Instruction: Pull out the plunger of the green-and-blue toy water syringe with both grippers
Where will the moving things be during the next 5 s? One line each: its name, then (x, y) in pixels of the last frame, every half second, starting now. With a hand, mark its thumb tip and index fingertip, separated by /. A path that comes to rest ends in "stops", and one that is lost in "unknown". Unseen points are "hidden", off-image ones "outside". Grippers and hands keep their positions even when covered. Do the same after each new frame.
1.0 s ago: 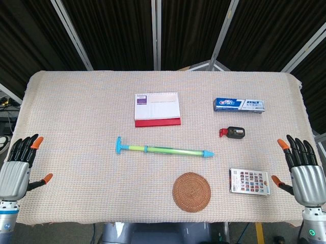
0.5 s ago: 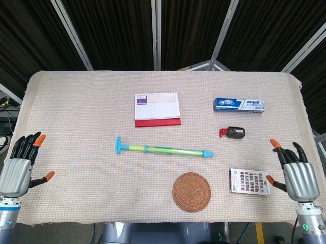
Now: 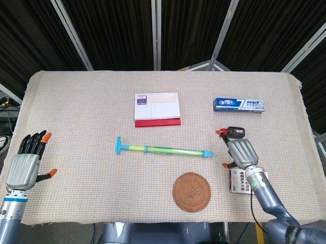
green-and-blue toy water syringe: (164, 150) (164, 150) (164, 150) (165, 150) (166, 150) (168, 150) (167, 150) (166, 150) (166, 149) (167, 148) (168, 144)
left robot hand: (56, 170)/(50, 133) (57, 170)/(52, 133) (57, 170)/(53, 133) (61, 168)/(57, 132) (68, 164)/(67, 129) (103, 155)/(108, 136) (125, 152)/(131, 141) (131, 151)/(136, 142) (131, 150)/(133, 144) (128, 149)/(130, 143) (122, 145)/(124, 139)
right robot hand: (223, 164)/(216, 133) (194, 162)/(190, 142) (191, 160)/(189, 146) (192, 158)/(191, 149) (193, 156)/(193, 149) (195, 156)/(194, 149) (194, 157)/(193, 149) (194, 156)/(193, 149) (194, 155)/(193, 148) (196, 154)/(195, 147) (204, 150)/(204, 143)

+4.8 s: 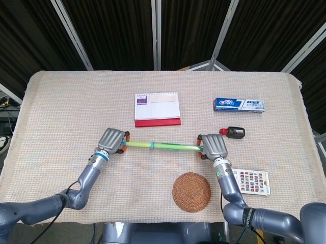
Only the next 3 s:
green-and-blue toy water syringe: (168, 146) (169, 141) (173, 138) (174, 135) (159, 137) (154, 139) (153, 139)
left robot hand: (126, 147)/(127, 141) (117, 143)/(118, 137) (109, 140)/(109, 134) (103, 138)/(103, 132) (99, 143)/(102, 121) (85, 146)/(85, 115) (75, 146)/(73, 111)
right robot hand: (199, 152)/(199, 145) (211, 147)/(211, 140) (223, 143)/(224, 135) (233, 140)/(233, 132) (236, 145)/(238, 117) (247, 153)/(247, 118) (254, 158)/(254, 122)

